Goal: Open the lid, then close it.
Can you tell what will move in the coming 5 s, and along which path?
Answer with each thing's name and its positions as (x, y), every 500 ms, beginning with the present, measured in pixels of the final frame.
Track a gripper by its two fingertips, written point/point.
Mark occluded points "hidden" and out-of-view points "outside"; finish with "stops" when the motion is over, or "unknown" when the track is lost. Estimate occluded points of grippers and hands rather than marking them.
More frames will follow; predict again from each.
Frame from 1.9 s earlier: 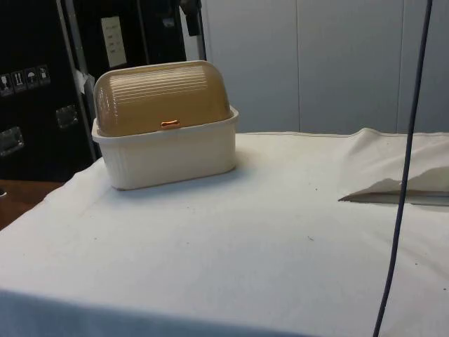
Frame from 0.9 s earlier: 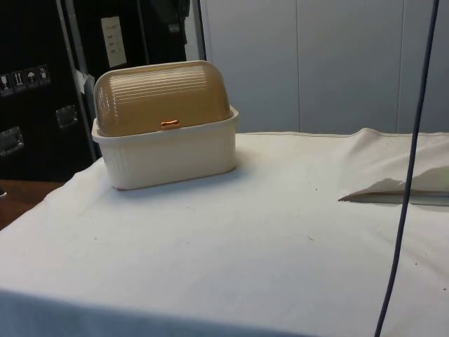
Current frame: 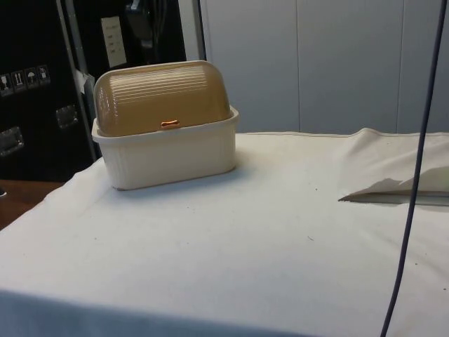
black robot gripper: (147, 48)/(147, 46) (147, 75)/(148, 73) (149, 84)/(150, 81) (154, 86)/(155, 84) (158, 89)/(159, 87) (163, 92)/(163, 90) (164, 106)/(165, 104) (166, 120)/(166, 118) (168, 130)/(168, 128) (170, 135)/(170, 132) (172, 139)/(172, 137)

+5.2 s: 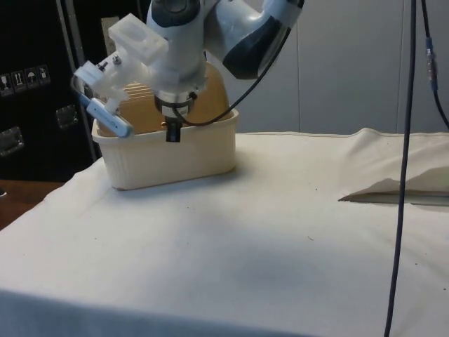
translucent amber ribbed lid: (163, 99) (163, 99) (163, 99) (163, 99) (162, 98) (162, 94) (161, 90) (161, 86) stops
black robot gripper: (173, 141)/(173, 138) (175, 141)/(175, 138) (174, 141)/(174, 138) (170, 141)/(170, 138) (168, 137)/(168, 134) (165, 125)/(165, 122) (161, 113)/(161, 111) (157, 102)/(157, 99) (154, 92)/(154, 89) (153, 84)/(153, 81) (150, 81)/(150, 78)

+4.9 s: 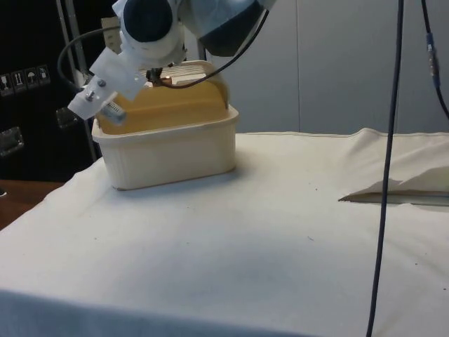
black robot gripper: (152, 79)/(152, 77) (142, 88)/(142, 85) (138, 89)/(138, 86) (141, 80)/(141, 77) (144, 71)/(144, 68) (147, 62)/(147, 59) (151, 56)/(151, 53) (154, 51)/(154, 48) (153, 36)/(153, 33) (152, 31)/(152, 28) (152, 35)/(152, 32)

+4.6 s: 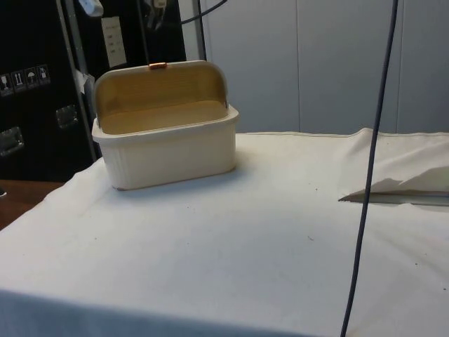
black robot gripper: (152, 29)/(152, 27) (152, 37)/(152, 34) (152, 44)/(152, 41) (152, 51)/(152, 48) (152, 58)/(152, 55) (152, 63)/(152, 61) (154, 68)/(154, 65) (155, 70)/(155, 68) (155, 72)/(155, 69) (155, 76)/(155, 73) (156, 82)/(156, 79)

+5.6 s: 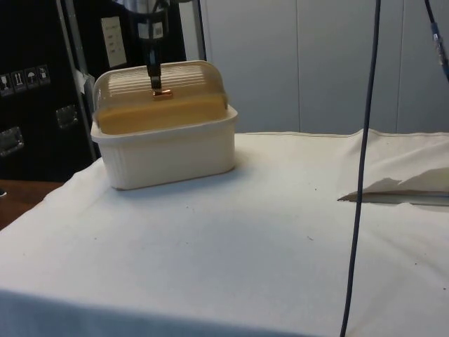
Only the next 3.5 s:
translucent amber ribbed lid: (159, 86) (162, 99) stops
black robot gripper: (156, 88)/(156, 86) (157, 94)/(157, 91) (161, 101)/(161, 98) (167, 102)/(167, 99) (173, 98)/(173, 96) (177, 98)/(176, 95) (182, 99)/(181, 96) (184, 100)/(184, 97)

